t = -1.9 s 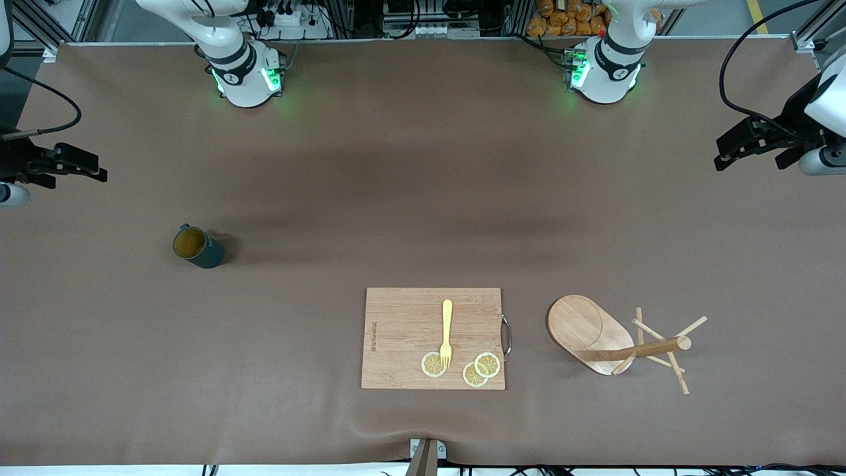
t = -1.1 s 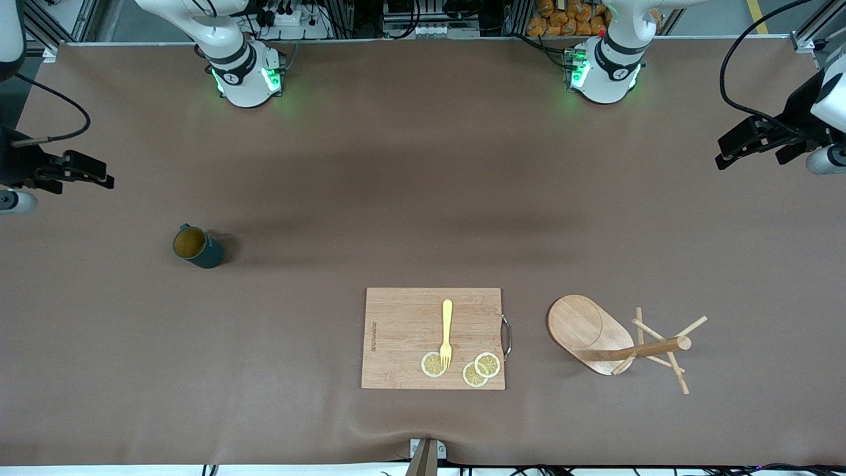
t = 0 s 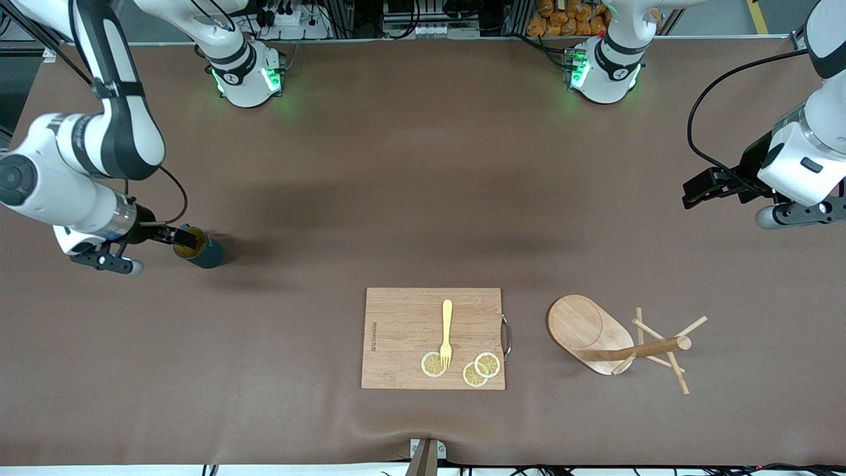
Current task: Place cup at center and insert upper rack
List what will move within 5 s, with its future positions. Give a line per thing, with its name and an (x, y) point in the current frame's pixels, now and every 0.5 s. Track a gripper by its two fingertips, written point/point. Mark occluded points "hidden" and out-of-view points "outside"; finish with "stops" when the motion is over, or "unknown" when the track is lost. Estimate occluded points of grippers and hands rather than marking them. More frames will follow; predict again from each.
dark teal mug: (198, 246) (200, 247) (201, 249) (202, 251) (229, 244) (275, 231) (329, 201) (381, 168) (410, 164) (418, 169) (418, 171)
robot's left gripper: (686, 205)/(737, 199) (677, 201)/(729, 196) (675, 200)/(727, 195) (671, 200)/(723, 196) (659, 197)/(711, 195) (659, 197)/(711, 195) (658, 197)/(710, 195) (656, 198)/(708, 196) (656, 198)/(707, 196) (653, 197)/(705, 196) (641, 195)/(693, 194)
robot's right gripper: (157, 236)/(192, 244) (180, 245)/(210, 258) (189, 247)/(217, 261) (203, 253)/(210, 257) (212, 256)/(214, 257) (269, 243)/(271, 243) (342, 195)/(344, 195) (394, 158)/(396, 158) (421, 162)/(422, 162) (427, 168)/(429, 168) (431, 167)/(433, 167)

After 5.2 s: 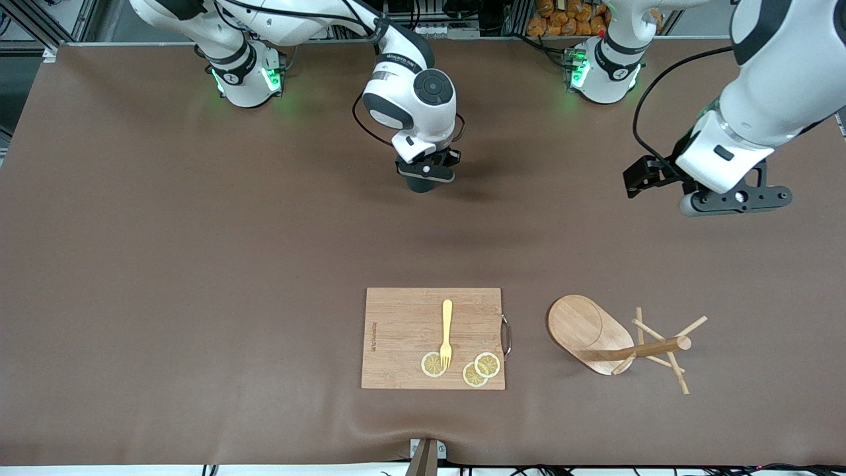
robot's left gripper: (630, 194)/(682, 191) (585, 188)/(634, 179) (546, 178)/(593, 163) (500, 165)/(541, 141) (435, 164)/(466, 136) (383, 167)/(405, 140) (375, 166)/(391, 139) (389, 178)/(399, 150) (386, 168)/(393, 140) (387, 169)/(394, 145) (393, 175)/(398, 153)
robot's right gripper: (429, 167)/(434, 168) (421, 165)/(450, 171) (407, 175)/(441, 183) (356, 211)/(393, 220) (248, 258)/(290, 265) (146, 229)/(192, 235) (92, 200)/(142, 202) (85, 196)/(131, 195) (83, 193)/(127, 192) stops

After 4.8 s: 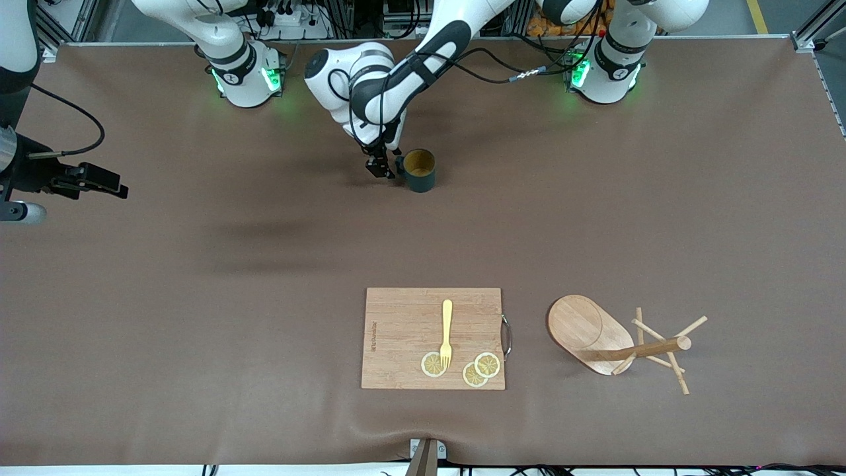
dark teal mug: (418, 171) (418, 171) (416, 170) (409, 170) (439, 188) (491, 227) (563, 261) (606, 278) (614, 294) (615, 304) (621, 314)
robot's left gripper: (391, 174)/(396, 152) (396, 173)/(400, 154) (398, 167)/(399, 160) (385, 164)/(386, 157) (397, 169)/(399, 161) (464, 211)/(466, 201) (554, 250)/(557, 239) (609, 263)/(611, 252) (617, 280)/(617, 269) (619, 288)/(619, 278) (632, 298)/(631, 288)
robot's right gripper: (80, 194)/(125, 193) (80, 194)/(124, 193) (82, 194)/(126, 193) (84, 194)/(128, 193) (86, 194)/(130, 193) (76, 201)/(123, 200) (77, 185)/(126, 186) (88, 179)/(137, 179) (100, 175)/(149, 176) stops

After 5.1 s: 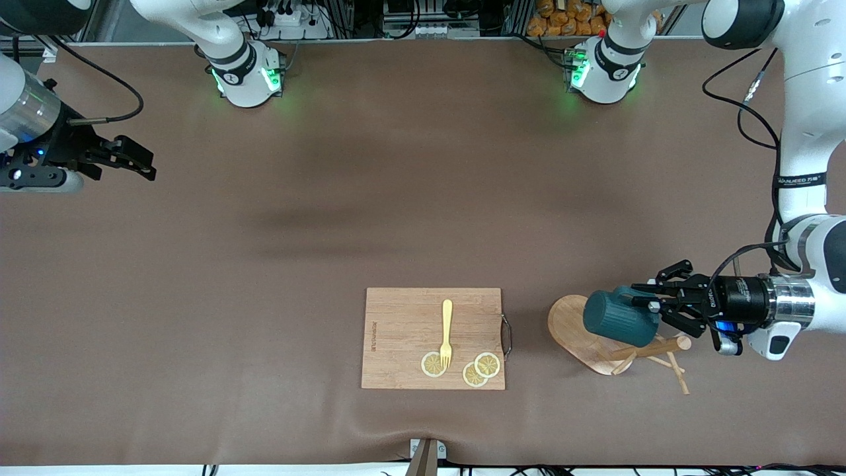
robot's left gripper: (633, 300)/(631, 290) (644, 306)/(641, 296) (648, 308)/(646, 298) (648, 307)/(645, 298) (653, 308)/(649, 299) (652, 309)/(648, 300) (660, 320)/(650, 297) (681, 329)/(661, 284) (733, 294)/(709, 248) (696, 246)/(697, 209) (673, 223)/(704, 196)
robot's right gripper: (102, 175)/(152, 175) (106, 179)/(157, 178) (105, 181)/(155, 180) (113, 181)/(164, 179) (115, 181)/(166, 179) (116, 181)/(167, 179) (117, 181)/(168, 179) (121, 181)/(173, 178) (125, 181)/(176, 178) (107, 167)/(159, 164) (75, 157)/(126, 157)

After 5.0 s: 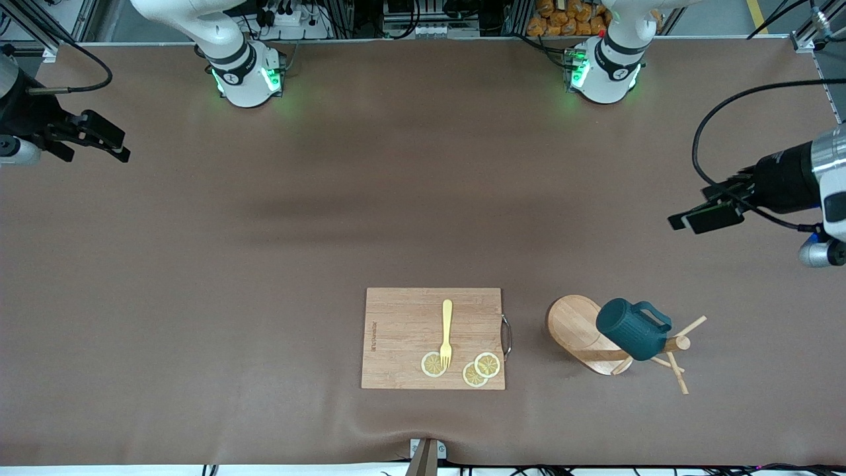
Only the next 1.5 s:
robot's left gripper: (671, 224)/(701, 196) (691, 187)/(743, 172) (704, 178)/(757, 169) (712, 177)/(768, 172)

